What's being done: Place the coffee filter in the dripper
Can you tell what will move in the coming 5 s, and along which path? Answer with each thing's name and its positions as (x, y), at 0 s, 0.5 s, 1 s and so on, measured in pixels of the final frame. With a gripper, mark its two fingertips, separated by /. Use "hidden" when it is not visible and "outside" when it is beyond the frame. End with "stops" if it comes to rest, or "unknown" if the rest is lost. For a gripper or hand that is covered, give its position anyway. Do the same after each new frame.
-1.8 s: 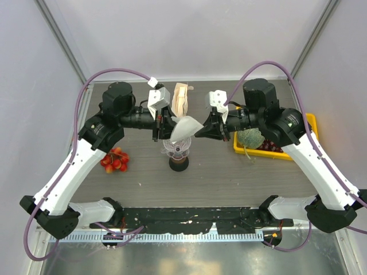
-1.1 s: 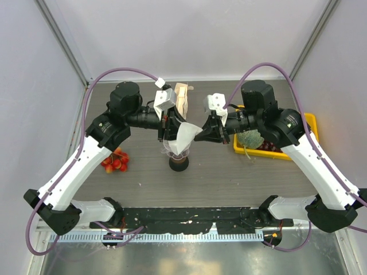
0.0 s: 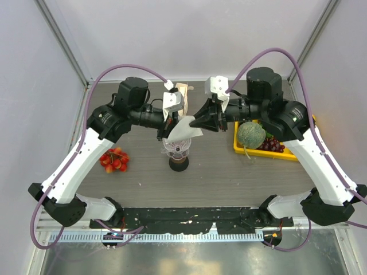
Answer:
white paper coffee filter: (183, 129) (185, 126) (185, 118) (184, 116) (184, 115) (184, 115) (182, 118) (180, 118) (178, 118) stops
robot's left gripper: (191, 134)/(191, 135) (186, 122)/(189, 132) (183, 114)/(187, 118) (183, 116)/(186, 116) (182, 115)/(183, 115) (181, 116)/(182, 116) (182, 115)/(182, 115) (178, 117)/(178, 117) (178, 118)/(179, 118) (178, 118)/(182, 120) (184, 117)/(186, 119)
robot's right gripper: (190, 125)/(190, 120) (191, 124)/(191, 123) (191, 115)/(191, 115) (192, 113)/(192, 112) (194, 113)/(194, 112) (196, 111)/(196, 111) (193, 121)/(194, 115) (197, 123)/(198, 117) (194, 120)/(194, 120) (192, 118)/(192, 118) (190, 118)/(190, 118)

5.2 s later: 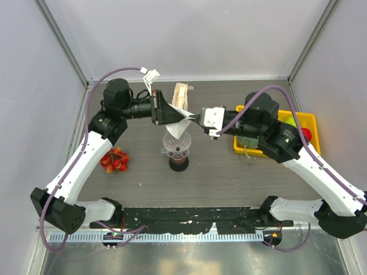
white paper coffee filter: (178, 121) (174, 119) (173, 114) (175, 101) (176, 97) (177, 95) (182, 94) (182, 96) (183, 96) stops
robot's left gripper: (184, 117)/(185, 118) (182, 115)/(186, 117) (183, 113)/(183, 113) (175, 91)/(175, 91) (175, 89)/(175, 89) (175, 87)/(175, 87) (178, 87)/(178, 87) (179, 88)/(179, 88) (181, 89)/(181, 89) stops
robot's right gripper: (189, 117)/(189, 117) (188, 116)/(188, 116) (185, 118)/(187, 110) (192, 105)/(207, 85) (183, 90)/(202, 76) (183, 88)/(204, 78) (186, 91)/(197, 87) (182, 95)/(198, 87) (185, 93)/(200, 85) (189, 91)/(194, 88) (190, 91)/(191, 90)

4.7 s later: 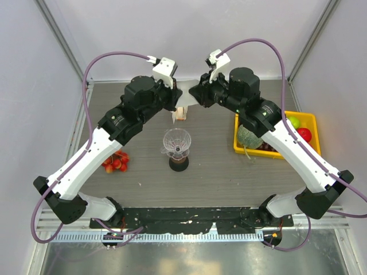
robot's right gripper: (190, 91)/(192, 90) (187, 94)/(199, 86) (189, 93)/(202, 84) (191, 94)/(194, 92) (189, 94)/(190, 94) (188, 95)/(189, 94) (192, 93)/(192, 93) stops

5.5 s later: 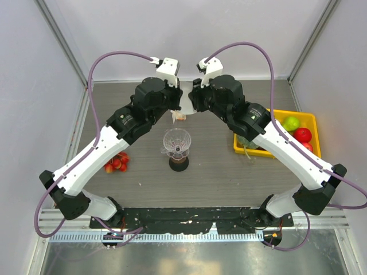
white paper coffee filter: (186, 99) (186, 99) (186, 99) (186, 100) (187, 101) (191, 101) (189, 103) (185, 102) (182, 100) (185, 103) (187, 108)
robot's left gripper: (181, 90)/(181, 90) (182, 92)/(182, 92) (181, 93)/(182, 93) (182, 94)/(182, 94) (180, 94)/(180, 94) (183, 98)/(187, 98) (178, 98)/(185, 100) (180, 98)/(180, 98) (176, 94)/(177, 94) (175, 94)/(175, 94) (166, 95)/(185, 101)
robot's right gripper: (190, 95)/(194, 93) (188, 93)/(196, 90) (190, 93)/(194, 91) (190, 93)/(192, 92) (192, 95)/(195, 94) (194, 94)/(194, 94) (191, 101)/(192, 101) (185, 108)/(195, 99) (187, 103)/(197, 98) (190, 102)/(190, 102) (196, 100)/(196, 100)

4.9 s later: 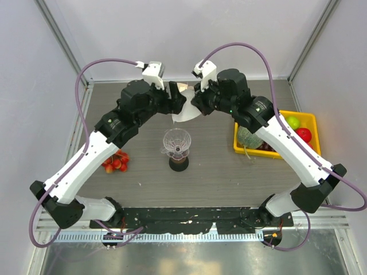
white paper coffee filter: (187, 107) (187, 113) (187, 120) (186, 126) (187, 126) (189, 128) (190, 127) (191, 124) (190, 126) (189, 127) (186, 123)
robot's left gripper: (169, 95)/(185, 97) (154, 94)/(167, 116) (172, 110)/(175, 137) (180, 121)/(180, 135) (180, 126)/(181, 130) (179, 126)/(179, 134) (179, 117)/(180, 140) (170, 100)/(178, 119) (178, 103)/(183, 120) (181, 110)/(184, 122) (182, 120)/(182, 120)
robot's right gripper: (193, 102)/(193, 101) (194, 108)/(194, 107) (188, 117)/(188, 116) (186, 125)/(186, 125) (187, 127)/(187, 127) (189, 129)/(189, 128) (190, 130)/(190, 129) (195, 122)/(195, 122) (194, 123)/(194, 123) (191, 123)/(191, 123) (188, 129)/(193, 109)

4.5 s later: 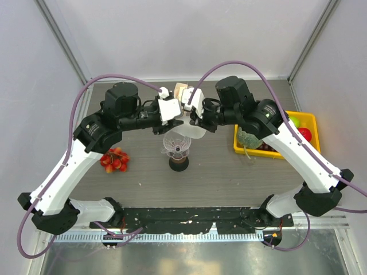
white paper coffee filter: (189, 127) (186, 122) (186, 117) (189, 116) (190, 111) (189, 115) (186, 127) (187, 128) (180, 127) (184, 113) (189, 98)
robot's left gripper: (181, 111)/(184, 122) (181, 119)/(181, 119) (176, 104)/(176, 104) (181, 108)/(181, 108) (181, 107)/(181, 107) (181, 107)/(183, 114) (184, 121)/(185, 127) (185, 123)/(186, 129) (185, 120)/(185, 120) (188, 105)/(188, 105) (189, 105)/(189, 105)
robot's right gripper: (191, 123)/(191, 123) (188, 129)/(194, 107) (213, 128)/(221, 99) (198, 130)/(203, 104) (198, 119)/(200, 109) (201, 116)/(201, 116) (197, 126)/(197, 126) (198, 130)/(197, 130) (199, 139)/(199, 119) (198, 125)/(204, 104) (198, 113)/(200, 106)

